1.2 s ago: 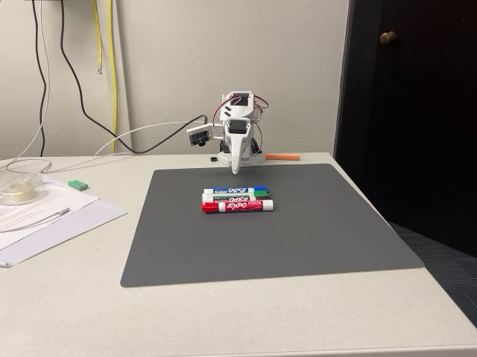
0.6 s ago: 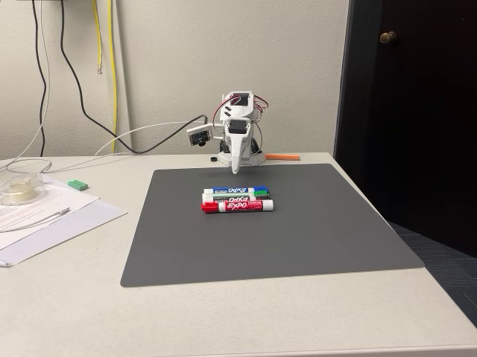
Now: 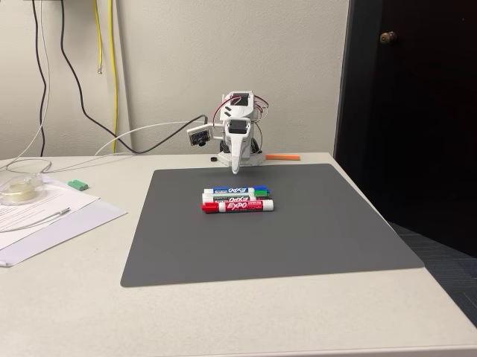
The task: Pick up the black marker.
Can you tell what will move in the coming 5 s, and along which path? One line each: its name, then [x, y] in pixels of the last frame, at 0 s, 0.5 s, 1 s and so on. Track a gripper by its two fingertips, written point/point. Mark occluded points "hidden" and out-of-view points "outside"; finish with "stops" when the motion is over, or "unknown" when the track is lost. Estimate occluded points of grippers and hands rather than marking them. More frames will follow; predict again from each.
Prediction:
red marker: [238, 207] [238, 207] [238, 207] [238, 207] [238, 207] [238, 207] [238, 207] [239, 212] [240, 218] stops
green marker: [236, 196] [236, 196] [236, 196] [236, 196] [236, 196] [236, 196] [236, 196] [236, 196] [235, 192] [233, 184] [233, 182]
blue marker: [236, 192] [236, 192] [236, 192] [236, 192] [236, 192] [236, 192] [236, 191] [236, 192] [235, 187] [233, 178] [232, 172]
white robot gripper: [235, 173]/[235, 171] [234, 173]/[234, 171] [234, 172]/[234, 170] [240, 171]/[240, 169] [243, 183]/[242, 181] [244, 193]/[241, 190] [245, 197]/[240, 194] [245, 202]/[240, 198] [250, 206]/[241, 200] stops

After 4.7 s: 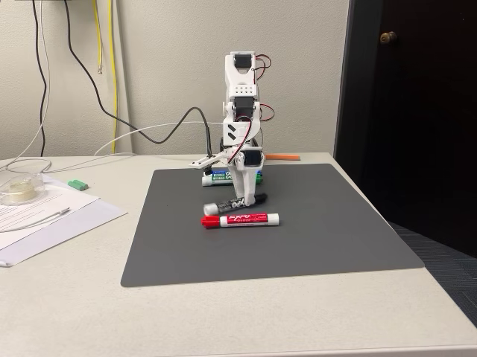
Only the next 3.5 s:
black marker: [235, 204] [235, 204] [233, 163] [228, 137] [224, 124] [225, 117] [227, 117] [228, 122]
white robot gripper: [249, 205]/[241, 200] [249, 205]/[241, 200] [245, 165]/[239, 161] [239, 139]/[236, 136] [235, 126]/[233, 125] [235, 118]/[234, 119] [237, 118]/[236, 119] [239, 123]/[237, 123]

